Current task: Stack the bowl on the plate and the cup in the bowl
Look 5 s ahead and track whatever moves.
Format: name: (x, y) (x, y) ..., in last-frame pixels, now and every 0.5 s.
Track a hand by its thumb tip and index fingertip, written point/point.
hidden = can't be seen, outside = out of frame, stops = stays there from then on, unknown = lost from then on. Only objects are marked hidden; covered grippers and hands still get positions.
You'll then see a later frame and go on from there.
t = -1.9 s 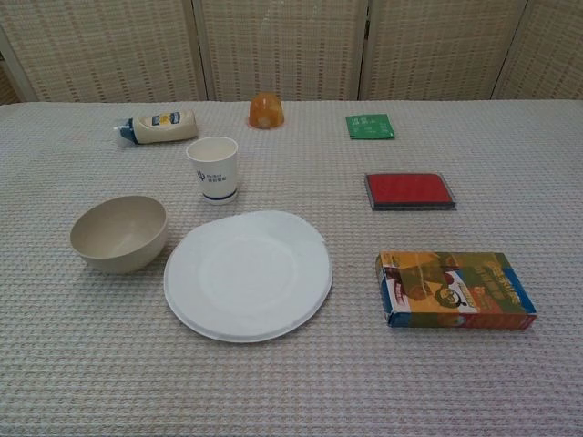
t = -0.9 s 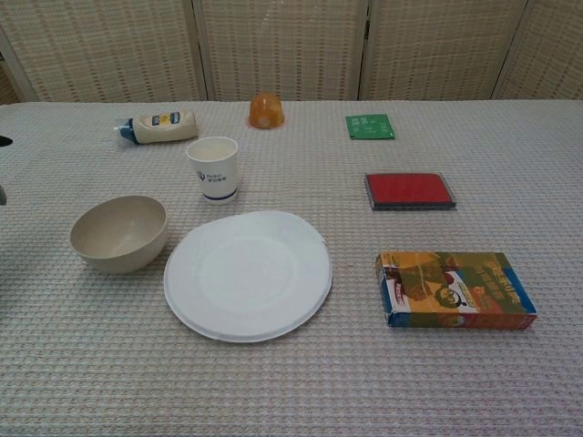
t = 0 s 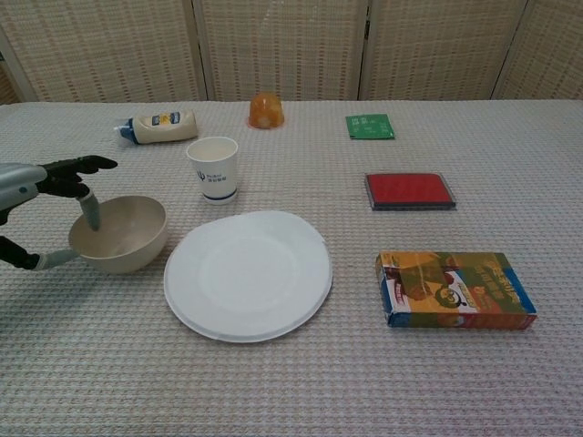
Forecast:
beige bowl: (119, 234) (119, 234) (120, 234) (119, 231) (112, 222) (139, 213) (190, 211) (220, 209) (242, 221) (241, 234) (231, 246)
five-fingered robot hand: (78, 252)/(96, 229) (63, 253)/(88, 224) (78, 264)/(95, 242) (94, 262)/(94, 250) (98, 261)/(91, 249) (121, 257)/(114, 244) (169, 251)/(163, 239) (198, 249)/(193, 237) (222, 262)/(217, 250) (222, 278)/(216, 266) (214, 289)/(209, 276)

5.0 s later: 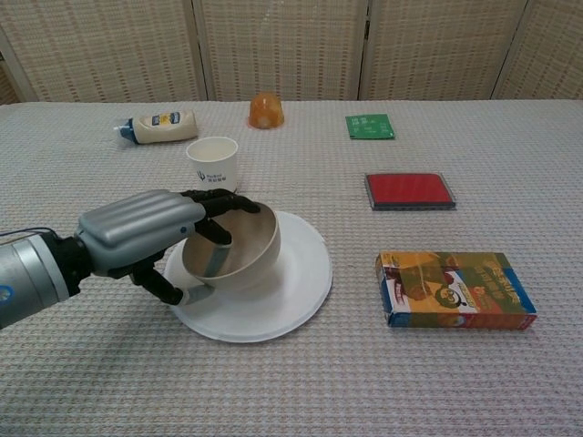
beige bowl: (231, 246) (240, 249) (247, 252) stops
five-fingered robot hand: (214, 289)/(209, 276) (220, 290)/(217, 278) (208, 292)/(232, 256) (146, 254)/(189, 186) (123, 197)/(165, 134) (156, 179)/(197, 125) (188, 174)/(230, 127) (196, 178)/(242, 137) (199, 183)/(244, 151) (200, 178)/(234, 152) (198, 174)/(231, 150)

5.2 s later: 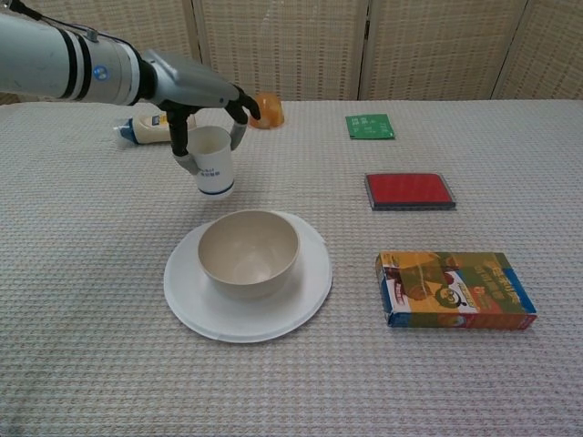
white paper cup with blue logo: (210, 162) (207, 145) (209, 151) (240, 172) (251, 198) (250, 217) (245, 225) (241, 232) (239, 238) (241, 246) (246, 247)
five-fingered robot hand: (199, 173)/(232, 149) (194, 159)/(231, 130) (196, 167)/(237, 134) (227, 189)/(270, 151) (236, 215)/(280, 176) (234, 235)/(278, 196) (230, 242)/(272, 202) (227, 248)/(267, 210) (225, 254)/(263, 216) (228, 266)/(266, 226) (237, 272)/(279, 230)

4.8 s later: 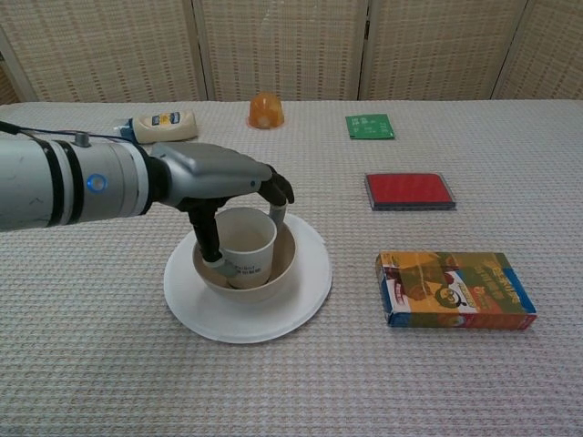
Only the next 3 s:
five-fingered robot hand: (235, 275)/(274, 232) (239, 267)/(286, 222) (239, 252)/(297, 194) (159, 158)/(202, 95) (0, 157)/(28, 89) outside outside

